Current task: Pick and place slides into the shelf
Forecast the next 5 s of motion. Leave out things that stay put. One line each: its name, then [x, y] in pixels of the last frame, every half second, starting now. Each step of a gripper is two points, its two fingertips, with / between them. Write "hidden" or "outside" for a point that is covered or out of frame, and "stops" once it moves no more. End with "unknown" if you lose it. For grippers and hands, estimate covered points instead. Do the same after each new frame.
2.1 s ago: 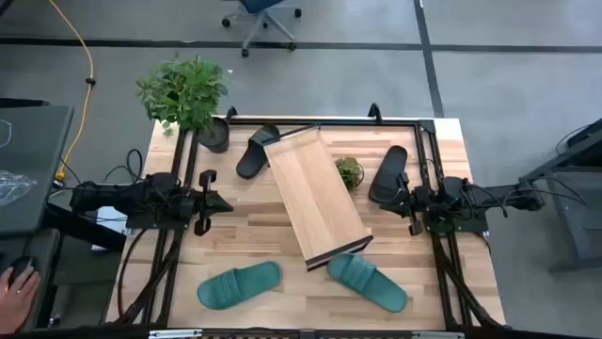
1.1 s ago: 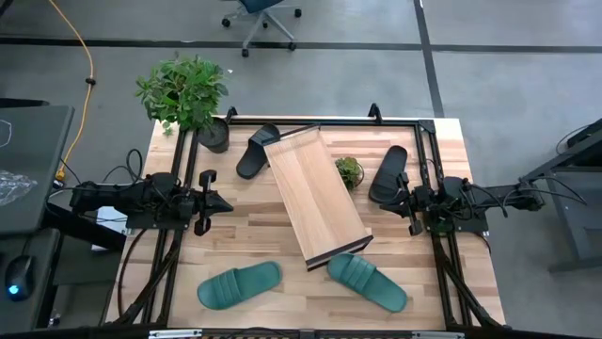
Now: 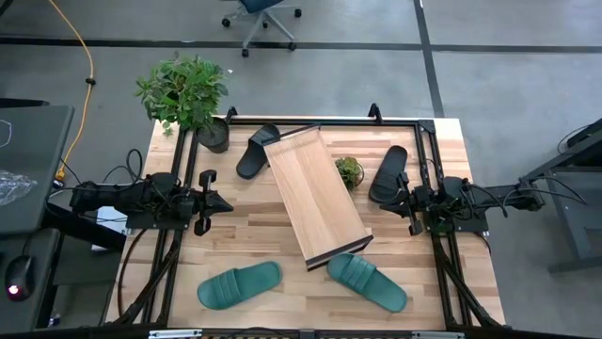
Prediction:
robot's left gripper: [233, 210]/[233, 210] [234, 208]/[234, 208] [234, 207]/[234, 207] [236, 197]/[236, 197] [236, 191]/[236, 191] stops
robot's right gripper: [380, 207]/[380, 207] [380, 207]/[380, 207] [380, 207]/[380, 207] [382, 184]/[382, 184] [397, 156]/[397, 156] [396, 155]/[396, 155] [407, 135]/[410, 134] [391, 137]/[395, 135] [397, 142]/[400, 140] [394, 146]/[397, 144] [394, 163]/[397, 162]

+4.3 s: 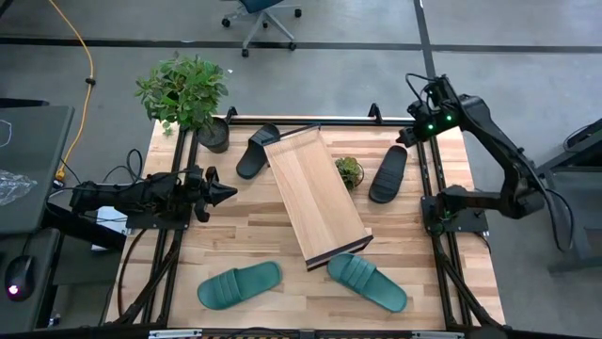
black slide sandal: [388, 174] [388, 174] [388, 174] [388, 174] [388, 174] [388, 174] [390, 168] [395, 158] [400, 147] [401, 131] [387, 129]
robot's right gripper: [396, 142]/[399, 141] [394, 167]/[397, 166] [394, 164]/[397, 162] [389, 171]/[395, 168] [386, 179]/[391, 175] [388, 179]/[390, 177] [391, 179]/[391, 179] [390, 166]/[390, 166] [397, 151]/[397, 151] [400, 134]/[400, 134] [387, 124]/[387, 124]

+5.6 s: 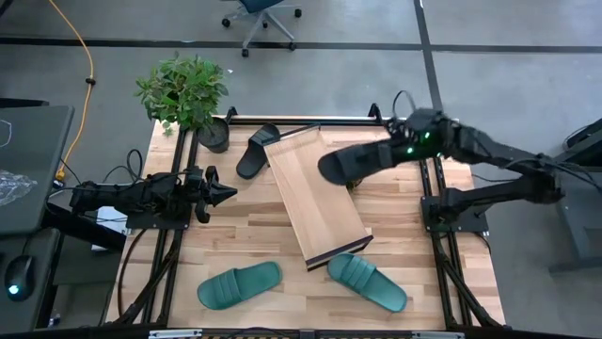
black slide sandal: [357, 161] [341, 194] [339, 205] [338, 216] [335, 225] [336, 230] stops
robot's right gripper: [356, 161]/[356, 161] [337, 191]/[337, 191] [328, 210]/[328, 210] [331, 217]/[331, 217] [329, 222]/[329, 222] [330, 227]/[330, 227] stops

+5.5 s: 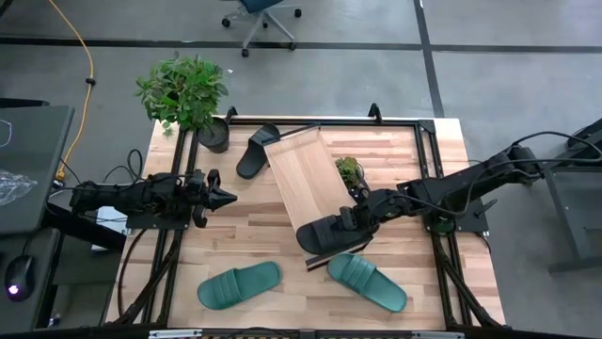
robot's left gripper: [237, 199]/[237, 199] [237, 199]/[237, 199] [237, 199]/[237, 200] [237, 199]/[237, 199] [237, 199]/[237, 199] [236, 204]/[236, 204] [236, 199]/[236, 199] [230, 162]/[230, 162] [232, 158]/[232, 158] [243, 159]/[243, 159] [249, 153]/[249, 153]
robot's right gripper: [331, 228]/[333, 228] [335, 222]/[337, 222] [343, 205]/[344, 205] [347, 189]/[348, 189] [373, 179]/[374, 179] [373, 188]/[374, 188] [366, 202]/[367, 201] [366, 193]/[368, 192] [366, 193]/[368, 191] [372, 195]/[373, 193] [384, 190]/[385, 189]

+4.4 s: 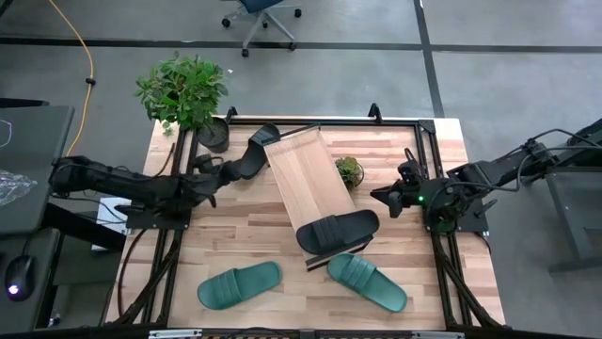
robot's left gripper: [241, 160]/[241, 160] [247, 154]/[247, 154] [247, 148]/[247, 148] [250, 151]/[250, 151] [255, 157]/[255, 157] [254, 164]/[255, 164] [248, 164]/[248, 164] [245, 161]/[245, 161] [249, 153]/[247, 156] [252, 148]/[249, 154] [258, 151]/[254, 156]
robot's right gripper: [371, 194]/[372, 192] [381, 192]/[382, 190] [392, 187]/[393, 185] [392, 187]/[393, 185] [393, 188]/[394, 186] [393, 186]/[394, 185] [393, 183]/[394, 182] [392, 180]/[394, 179] [384, 188]/[386, 187] stops

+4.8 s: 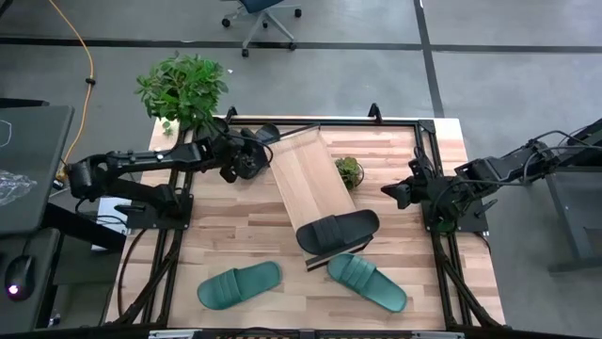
robot's left gripper: [257, 152]/[254, 157] [258, 147]/[256, 152] [255, 148]/[253, 152] [244, 157]/[244, 159] [249, 152]/[249, 153] [242, 164]/[242, 164] [248, 185]/[248, 185] [245, 197]/[246, 197] [240, 200]/[240, 200] [234, 196]/[234, 196] [217, 173]/[217, 173]

